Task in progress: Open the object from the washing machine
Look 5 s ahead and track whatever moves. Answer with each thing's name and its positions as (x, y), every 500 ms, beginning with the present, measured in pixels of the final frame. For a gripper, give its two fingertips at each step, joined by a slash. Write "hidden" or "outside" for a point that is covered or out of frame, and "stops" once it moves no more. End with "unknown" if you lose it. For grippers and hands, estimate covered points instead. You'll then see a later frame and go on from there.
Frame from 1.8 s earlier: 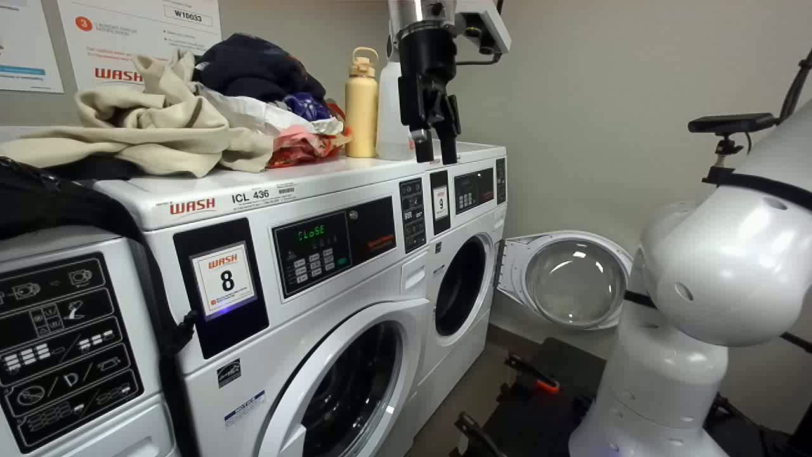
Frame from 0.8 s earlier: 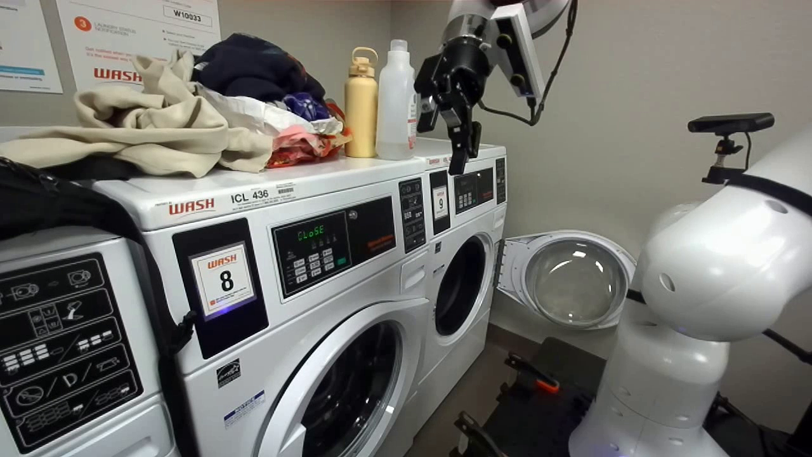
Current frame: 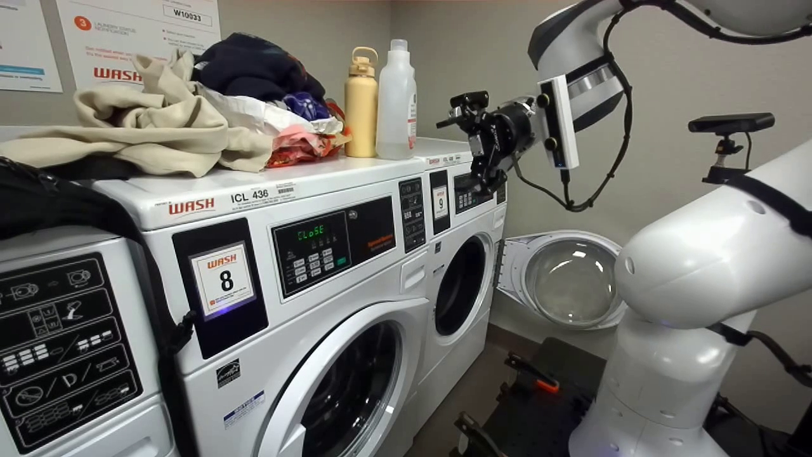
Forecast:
gripper: (457, 189)/(441, 131) (442, 158)/(443, 102) (436, 130)/(454, 85) (440, 120)/(472, 84) (440, 160)/(475, 127) (439, 165)/(473, 132) (436, 185)/(467, 154) (436, 208)/(461, 180) (438, 229)/(457, 204) (435, 247)/(453, 223) (435, 256)/(451, 233)

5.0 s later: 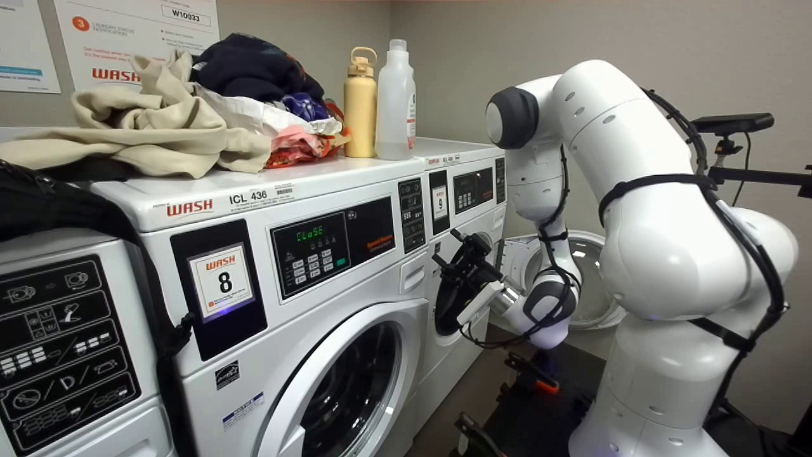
gripper: (435, 256)/(451, 233) (433, 267)/(446, 244) (433, 268)/(446, 245) (435, 269)/(445, 246) (422, 275)/(431, 254) (420, 297)/(429, 277) (422, 284)/(435, 266) (419, 282)/(433, 265) (414, 276)/(428, 259) (412, 271)/(426, 254) (409, 270)/(424, 253)

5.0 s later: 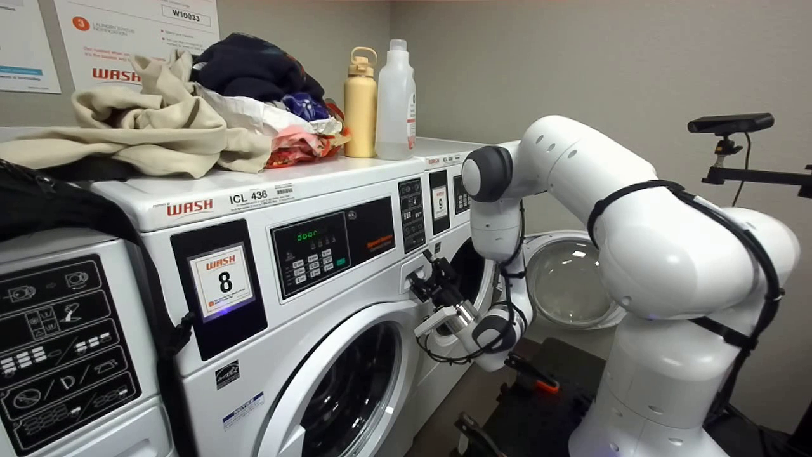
gripper: (409, 270)/(424, 253) (416, 269)/(433, 255) (424, 274)/(443, 260) (424, 273)/(443, 260) (423, 272)/(439, 257) (421, 272)/(433, 253) (419, 272)/(427, 249) (422, 274)/(425, 249) (425, 280)/(424, 253) (429, 283)/(425, 256) (442, 302)/(434, 275)

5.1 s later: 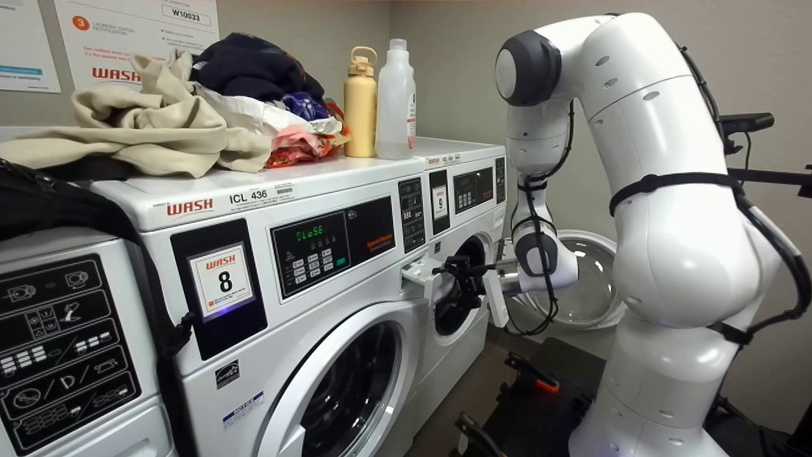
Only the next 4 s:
gripper: (444, 302)/(435, 275) (450, 302)/(436, 276) (456, 301)/(436, 278) (461, 297)/(437, 277) (465, 295)/(439, 278) (471, 293)/(442, 279) (480, 293)/(450, 281) (482, 287)/(452, 276) (472, 255)/(444, 246)

